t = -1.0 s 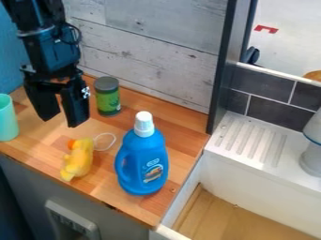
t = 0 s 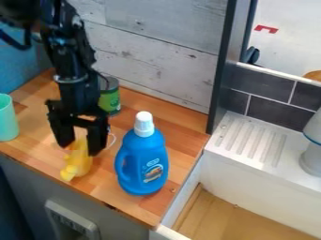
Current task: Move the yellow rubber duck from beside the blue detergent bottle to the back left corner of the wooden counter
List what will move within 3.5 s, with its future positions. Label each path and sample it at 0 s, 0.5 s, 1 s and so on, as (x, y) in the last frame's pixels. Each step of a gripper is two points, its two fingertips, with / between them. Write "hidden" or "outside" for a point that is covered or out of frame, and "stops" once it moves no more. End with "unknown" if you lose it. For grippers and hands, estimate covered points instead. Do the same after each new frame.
yellow toy duck: (78, 159) (77, 160) (70, 138) (52, 103) (34, 68) (41, 74) (48, 80) (55, 86)
black robot gripper: (67, 145)/(94, 154) (68, 158)/(91, 167) (63, 139)/(80, 146) (43, 104)/(60, 110) (24, 70)/(40, 73) (25, 69)/(45, 70) (27, 69)/(50, 68) (28, 69)/(56, 65)

